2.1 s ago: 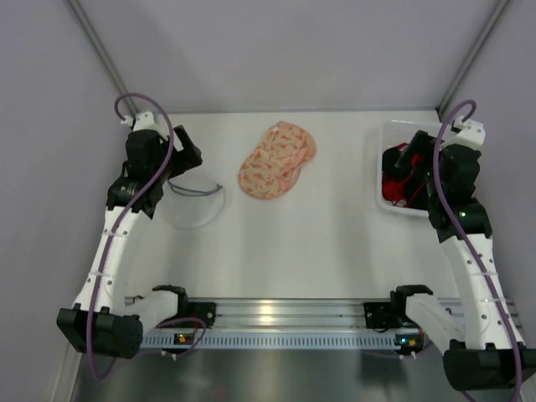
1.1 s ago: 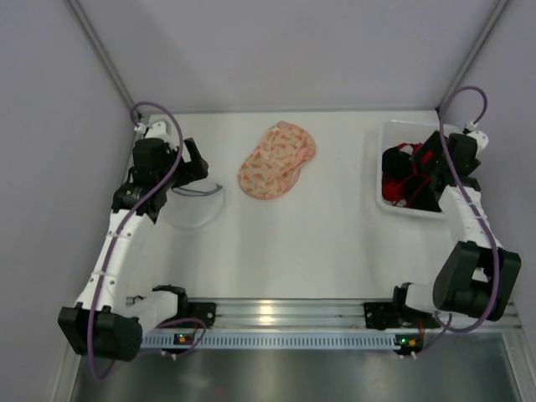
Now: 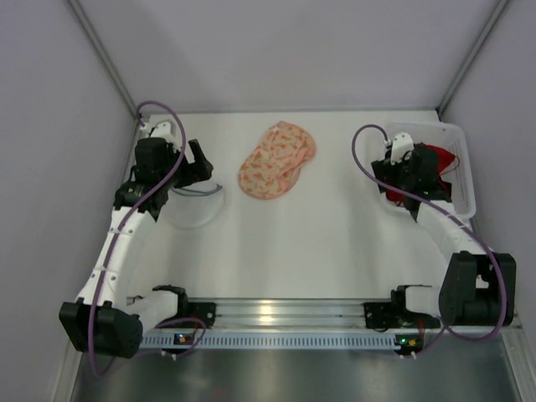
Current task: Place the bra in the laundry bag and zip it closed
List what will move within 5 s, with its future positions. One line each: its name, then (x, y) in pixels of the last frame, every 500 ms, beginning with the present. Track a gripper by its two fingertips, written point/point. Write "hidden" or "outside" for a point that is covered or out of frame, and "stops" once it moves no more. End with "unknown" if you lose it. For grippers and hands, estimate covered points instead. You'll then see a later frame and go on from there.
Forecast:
black bra: (410, 176) (410, 176) (410, 176) (410, 176) (410, 176) (412, 173) (415, 166) (416, 166) (413, 173) stops
robot's left gripper: (183, 173)/(211, 166) (183, 173)/(211, 166) (184, 174)/(212, 167) (186, 175)/(214, 169) (187, 177)/(215, 170) (188, 177)/(216, 171) (190, 176)/(218, 171) (188, 174)/(216, 169) (216, 160)/(246, 160) (274, 147)/(298, 156) (283, 157)/(299, 165)
robot's right gripper: (380, 175)/(409, 164) (390, 169)/(420, 157) (397, 173)/(422, 157) (393, 178)/(413, 162) (396, 164)/(410, 153) (407, 154)/(407, 154) (433, 124)/(433, 124) (428, 141)/(438, 140) (418, 122)/(454, 122) (400, 141)/(426, 149) (396, 143)/(422, 151)

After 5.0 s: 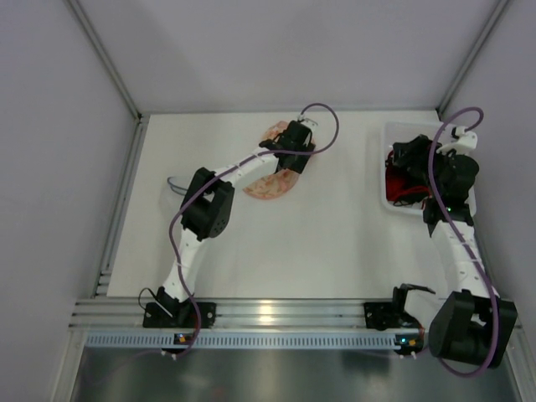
pink patterned laundry bag: (278, 162) (278, 161) (277, 162) (294, 174) (316, 189) (310, 192) (284, 195) stops
black bra: (413, 173) (413, 173) (413, 173) (413, 173) (413, 173) (413, 173) (413, 173) (413, 173) (413, 167) (414, 160) (415, 149)
robot's left gripper: (284, 157)/(299, 164) (284, 162)/(296, 168) (291, 171)/(291, 171) (305, 146)/(305, 146) (267, 171)/(267, 171) (243, 157)/(243, 157) (219, 164)/(242, 163) (212, 152)/(240, 149) (219, 157)/(246, 155) (223, 158)/(249, 157) (251, 154)/(274, 158)
robot's right gripper: (396, 143)/(422, 151) (396, 143)/(421, 151) (395, 143)/(420, 151) (389, 147)/(413, 153) (382, 152)/(406, 157) (385, 155)/(411, 162) (402, 145)/(435, 143) (397, 163)/(425, 156) (407, 167)/(422, 163) (419, 152)/(419, 152) (433, 122)/(433, 122)

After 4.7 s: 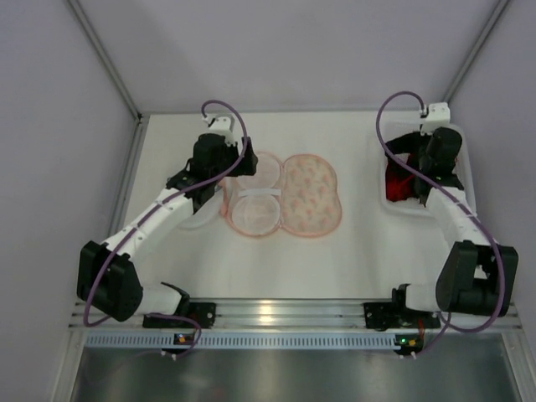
black bra: (414, 157) (416, 143) (418, 129) (406, 119) (370, 124) (367, 128) (364, 133) (360, 140) (358, 144) (367, 144) (358, 145)
robot's left gripper: (231, 158)/(256, 158) (272, 148)/(292, 152) (308, 137)/(325, 137) (327, 128)/(342, 125) (348, 140)/(366, 146) (342, 130)/(356, 134) (335, 127)/(352, 131) (329, 127)/(349, 132) (331, 128)/(351, 136) (336, 132)/(355, 144) (338, 127)/(354, 135)
robot's right gripper: (428, 138)/(428, 138) (429, 116)/(429, 116) (450, 79)/(450, 79) (419, 77)/(419, 77) (386, 94)/(386, 94) (383, 100)/(383, 100) (381, 103)/(381, 103) (379, 108)/(379, 108) (378, 110)/(378, 110) (378, 109)/(378, 109) (371, 110)/(371, 110)

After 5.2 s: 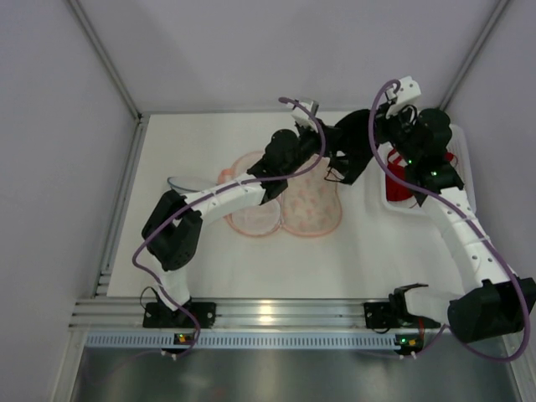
black bra: (353, 145) (333, 153) (317, 173) (312, 159) (307, 158) (305, 164) (309, 176) (314, 175) stops
robot's left gripper: (342, 127)/(342, 127) (310, 114)/(310, 114) (288, 133)/(288, 133) (282, 147)/(282, 147) (287, 160)/(287, 160) (293, 173)/(293, 173) (302, 191)/(302, 191) (308, 203)/(317, 212) (291, 185)/(317, 195) (292, 177)/(314, 172) (326, 163)/(349, 169)
robot's right gripper: (368, 111)/(368, 111) (356, 126)/(356, 126) (333, 140)/(333, 140) (313, 109)/(313, 109) (300, 114)/(300, 114) (300, 130)/(300, 130) (313, 151)/(313, 151) (328, 150)/(346, 144) (336, 143)/(356, 141) (346, 177)/(354, 177) (370, 160)/(389, 164)

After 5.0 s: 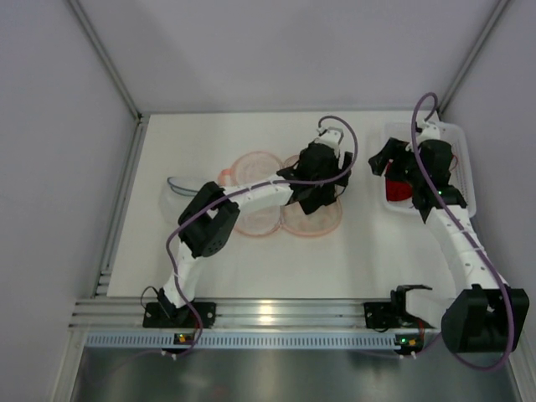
black bra: (317, 177) (315, 182) (314, 187) (316, 195) (317, 199) (318, 198) (317, 197) (311, 195) stops
robot's left gripper: (327, 164)/(350, 170) (314, 176)/(314, 176) (311, 193)/(311, 193) (302, 187)/(323, 209) (289, 179)/(312, 184) (299, 186)/(312, 184) (302, 182)/(302, 182) (295, 173)/(295, 173) (295, 186)/(295, 186) (289, 179)/(299, 183) (273, 173)/(291, 175)
robot's right gripper: (370, 159)/(389, 164) (371, 164)/(390, 168) (354, 171)/(370, 177) (335, 176)/(351, 182) (323, 180)/(337, 183) (338, 167)/(355, 171) (343, 169)/(360, 173) (340, 173)/(357, 177) (337, 178)/(352, 182) (332, 178)/(345, 181) (332, 144)/(344, 148)

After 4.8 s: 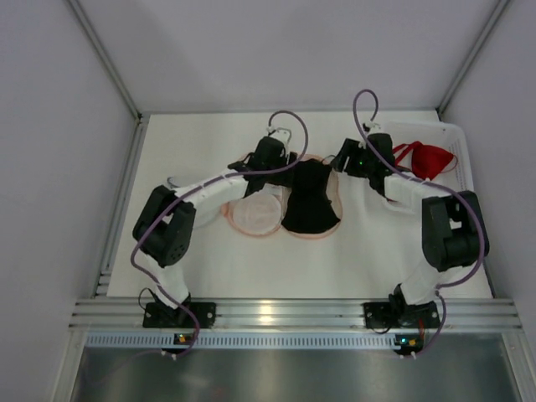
robot's left gripper: (274, 172)/(293, 177) (276, 197)/(294, 197) (277, 202)/(295, 203) (276, 203)/(294, 204) (275, 206)/(293, 207) (277, 203)/(294, 203) (276, 202)/(293, 203) (274, 198)/(290, 199) (283, 217)/(297, 217) (294, 210)/(294, 210) (282, 203)/(291, 203)
robot's right gripper: (331, 162)/(345, 165) (333, 152)/(342, 154) (334, 154)/(342, 156) (334, 158)/(336, 158) (328, 167)/(328, 167) (323, 180)/(323, 180) (317, 179)/(335, 181) (317, 158)/(336, 160) (323, 175)/(342, 178) (326, 181)/(345, 183) (320, 188)/(337, 190)

